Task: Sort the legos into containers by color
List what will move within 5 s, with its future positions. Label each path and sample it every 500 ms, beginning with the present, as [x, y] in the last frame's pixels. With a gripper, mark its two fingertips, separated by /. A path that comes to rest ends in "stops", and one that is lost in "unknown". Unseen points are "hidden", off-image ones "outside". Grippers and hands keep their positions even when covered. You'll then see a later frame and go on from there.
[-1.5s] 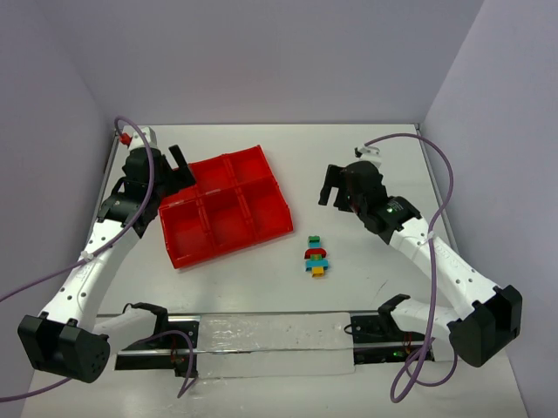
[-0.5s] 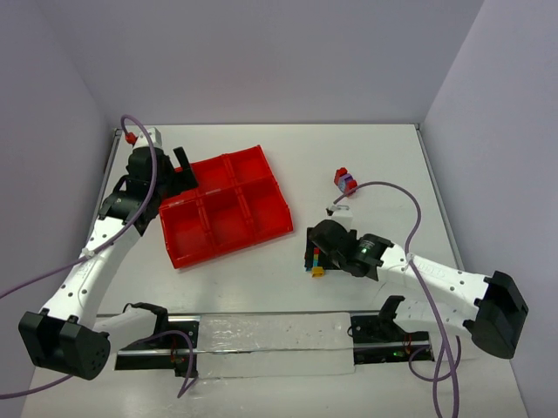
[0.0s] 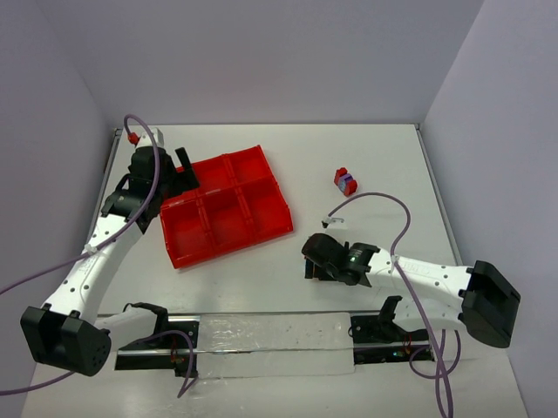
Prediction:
green square brick: hidden hidden [315, 238] [308, 222] [289, 207] [281, 203] [285, 201] [286, 200] [288, 200] [286, 213] hidden
small cyan brick: hidden hidden hidden [307, 226] [290, 214] [283, 210] [286, 208] [287, 206] [289, 206] [290, 219] hidden
red curved brick: hidden hidden hidden [307, 233] [292, 222] [286, 217] [290, 216] [291, 214] [293, 214] hidden [323, 264]
long cyan brick: [316, 265] hidden hidden [308, 246] [295, 234] [290, 230] [292, 229] [293, 228] [296, 227] hidden [323, 268]
robot's left gripper: [165, 185]/[195, 175] [167, 186]/[196, 176] [168, 186]/[197, 177] [174, 180]/[202, 170] [232, 177]/[253, 171] [254, 185]/[276, 177] [251, 190]/[273, 175] [269, 205]/[290, 191] [279, 203]/[298, 191] [271, 207]/[294, 196] [271, 210]/[294, 200]
robot's right gripper: [309, 270]/[329, 271] [307, 269]/[325, 270] [312, 269]/[322, 269] [309, 260]/[319, 259] [291, 239]/[301, 237] [287, 239]/[298, 235] [290, 237]/[300, 233] [291, 235]/[301, 232] [294, 236]/[304, 232] [308, 231]/[318, 227] [309, 231]/[319, 228]

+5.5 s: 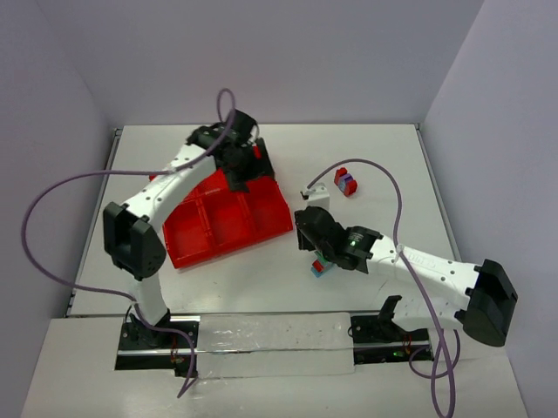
red curved brick: [323, 264] [323, 264] [323, 264] [323, 264] [323, 264] [323, 264] [323, 264] [323, 264] [323, 264] [317, 265] [311, 257]
long cyan brick: [323, 268] [323, 268] [323, 268] [323, 268] [323, 268] [323, 268] [322, 268] [322, 269] [322, 269] [317, 271] [311, 263]
robot's left gripper: [248, 190]/[272, 179] [184, 169]/[209, 154] [181, 175]/[207, 160] [179, 173]/[205, 158] [176, 173]/[202, 157] [176, 173]/[202, 158] [179, 180]/[204, 166] [183, 176]/[208, 161] stops
robot's right gripper: [300, 232]/[310, 230] [269, 201]/[279, 199] [252, 174]/[262, 173] [243, 156]/[252, 156] [240, 159]/[250, 159] [239, 151]/[255, 150] [299, 176]/[324, 176] [318, 246]/[344, 245] [305, 259]/[330, 253] [310, 259]/[323, 256] [312, 261]/[324, 258]

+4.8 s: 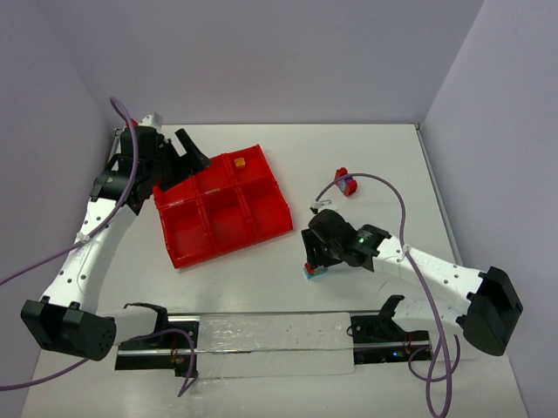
green square brick: hidden hidden hidden [295, 203] [289, 206] [284, 209] [286, 206] [298, 195] [309, 184] [285, 190] [269, 198]
small cyan brick: hidden hidden [294, 214] [293, 211] [288, 215] [284, 219] [281, 219] [274, 217] [264, 212] [229, 175] [214, 162]
red curved brick: [315, 265] [306, 248] [296, 227] [289, 215] [285, 218] hidden hidden hidden hidden [214, 169] [214, 171]
green square brick: [316, 268] [306, 252] hidden [288, 219] hidden hidden hidden hidden [262, 225] [229, 191] [216, 178]
long cyan brick: [316, 271] [305, 254] [293, 233] [287, 221] [283, 225] hidden hidden hidden [259, 231] [229, 198] [217, 185]
robot's left gripper: [185, 175]/[210, 161] [185, 175]/[210, 161] [214, 197]/[238, 192] [241, 191]/[262, 203] [262, 200]/[281, 222] [270, 204]/[288, 227] [278, 212]/[290, 227] [280, 215]/[286, 224] [257, 209]/[266, 215] [211, 160]/[222, 159] [209, 165]/[219, 163]
robot's right gripper: [309, 261]/[328, 256] [312, 259]/[323, 256] [295, 223]/[306, 221] [291, 209]/[302, 207] [287, 213]/[296, 211] [282, 216]/[290, 214] [281, 215]/[290, 213] [283, 211]/[292, 209] [305, 190]/[315, 190] [273, 187]/[283, 185] [262, 199]/[271, 197]

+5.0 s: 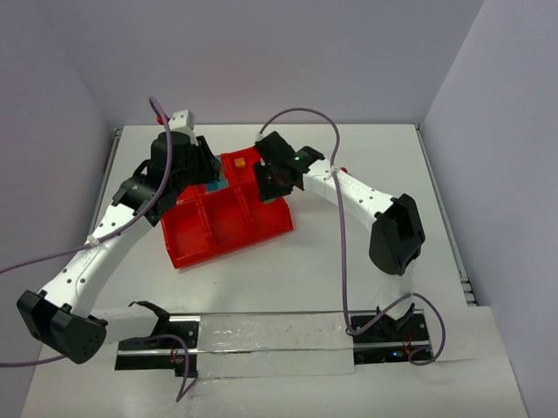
green square brick: [269, 198] [262, 210] [259, 215] stops
small cyan brick: [214, 162] [213, 159] [222, 159] [237, 153] [243, 145] [243, 141] [241, 139] [240, 137] [235, 138] [222, 145] [216, 148]
red curved brick: [214, 171] [213, 168] [222, 167] [238, 161] [244, 154] [244, 150] [243, 148] [241, 147] [237, 148] [222, 154] [216, 156]
green square brick: [216, 178] [215, 175] [223, 174] [238, 168] [245, 161] [244, 158] [243, 156] [244, 170] [257, 181] [300, 177] hidden
long cyan brick: [217, 185] [216, 182] [224, 181] [238, 176] [245, 170] [245, 167] [243, 165] [245, 178] [258, 188] [302, 183] hidden
robot's left gripper: [209, 165]/[219, 163] [207, 162]/[217, 159] [211, 161]/[221, 158] [236, 157]/[241, 154] [243, 150]/[245, 146] [243, 146]/[244, 142] [243, 145]/[243, 141] [242, 144]/[242, 141] [239, 140]/[240, 137] [220, 145]/[224, 141] [211, 151]/[218, 148]
robot's right gripper: [262, 199]/[272, 197] [258, 203]/[272, 200] [254, 192]/[272, 188] [263, 171]/[280, 167] [253, 174]/[265, 173] [246, 164]/[256, 165] [241, 160]/[246, 162] [240, 162]/[243, 164] [247, 194]/[251, 195] [297, 177]/[306, 178] [325, 186]/[335, 188]

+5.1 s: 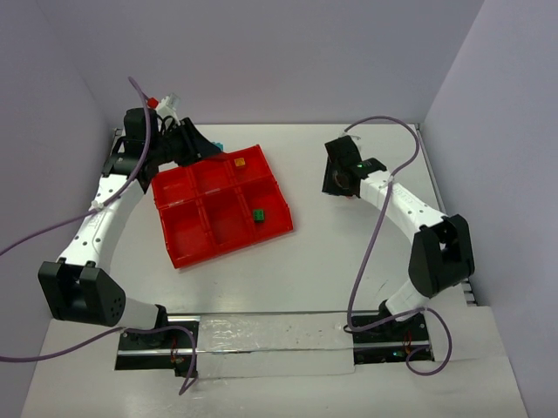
small cyan brick: [216, 148] [219, 150] [226, 151] [234, 151] [242, 152] [242, 152] [242, 152] [241, 153] [241, 156] [242, 161] [239, 152]
red curved brick: [216, 157] [219, 159] [225, 160] [233, 161] [242, 162] [242, 161] [242, 161] [242, 162] [242, 165] [243, 172] [251, 180]
long cyan brick: hidden [331, 199] [331, 203] [331, 209] stops
robot's left gripper: [212, 153]/[219, 150] [216, 155]/[223, 152] [216, 155]/[223, 151] [226, 152]/[232, 150] [240, 156]/[242, 154] [242, 155]/[243, 154] [242, 154]/[243, 153] [242, 155]/[244, 153] [242, 155]/[243, 154] [242, 157]/[243, 156] [242, 153]/[243, 152]
robot's right gripper: [329, 189]/[339, 191] [327, 200]/[337, 202] [322, 209]/[341, 212] [306, 164]/[327, 168] [258, 169]/[271, 167] [245, 164]/[252, 164] [242, 162]/[246, 162] [241, 162]/[245, 162] [243, 168]/[247, 168] [245, 172]/[249, 172] [250, 184]/[255, 182]

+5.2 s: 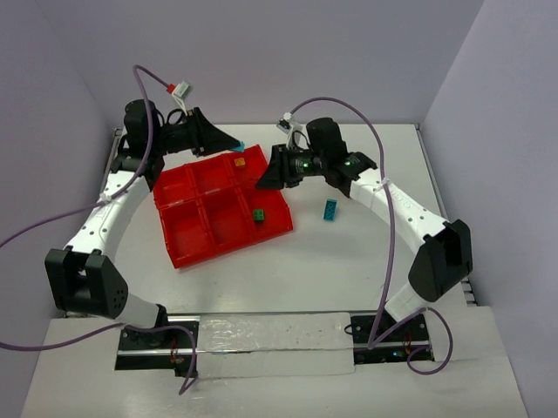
small cyan brick: [237, 146] [221, 147] [208, 162] [206, 160] [202, 176] stops
red curved brick: [255, 184] [278, 178] [286, 180] [269, 200] [260, 203] [237, 212] [236, 225] stops
long cyan brick: [330, 210] [330, 210] [330, 210] [330, 210] [330, 210] [330, 210] [330, 210] [330, 210] [330, 210] [323, 205] [303, 193]
robot's left gripper: [236, 143]/[238, 141] [212, 148]/[219, 144] [203, 163]/[211, 159] [201, 160]/[210, 155] [197, 157]/[216, 148] [171, 135]/[194, 121] [169, 153]/[193, 139] [170, 151]/[194, 137] [173, 149]/[197, 136] [174, 149]/[197, 136] [208, 149]/[227, 144]
robot's right gripper: [257, 185]/[264, 183] [296, 173]/[305, 171] [288, 182]/[297, 181] [266, 202]/[275, 200] [257, 205]/[266, 202] [231, 210]/[240, 207] [219, 203]/[242, 196] [325, 182]/[350, 187] [321, 209]/[346, 213] [322, 206]/[331, 208] [294, 194]/[301, 194]

